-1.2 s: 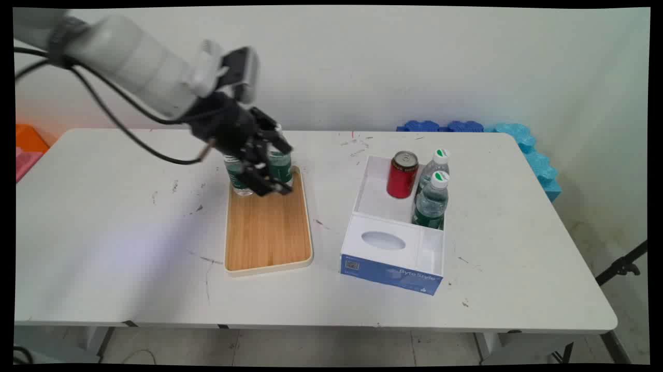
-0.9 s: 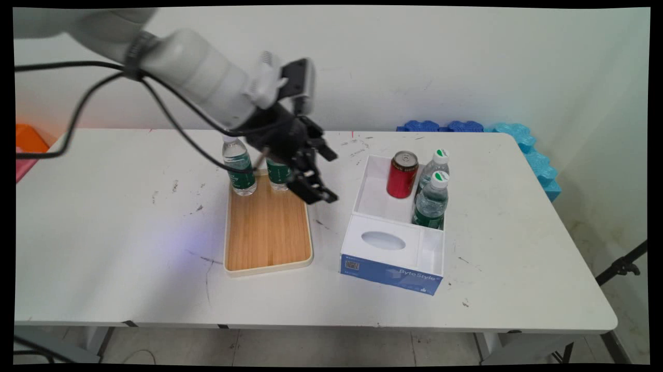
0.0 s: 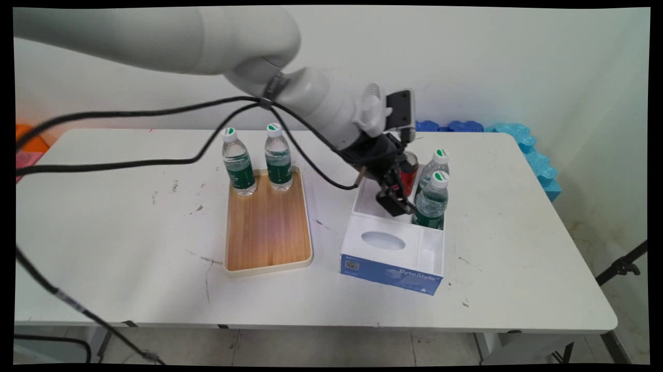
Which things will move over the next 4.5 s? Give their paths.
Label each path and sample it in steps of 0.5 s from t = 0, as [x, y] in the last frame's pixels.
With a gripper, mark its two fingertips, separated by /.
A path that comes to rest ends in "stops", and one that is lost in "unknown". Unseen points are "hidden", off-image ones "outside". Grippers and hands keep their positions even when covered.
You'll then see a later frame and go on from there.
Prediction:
clear water bottle with green label: [432, 208] [433, 209] [433, 211] [434, 206] [425, 188] [394, 166] [337, 157] [298, 168] [284, 179] [279, 187]
robot gripper: [412, 211]/[411, 168] [427, 213]/[425, 180] [439, 215]/[437, 189] [441, 210]/[438, 185] [433, 192]/[429, 166] [400, 170]/[397, 144] [340, 160]/[340, 136] [300, 170]/[300, 146] [285, 182]/[286, 157] [278, 193]/[280, 167]

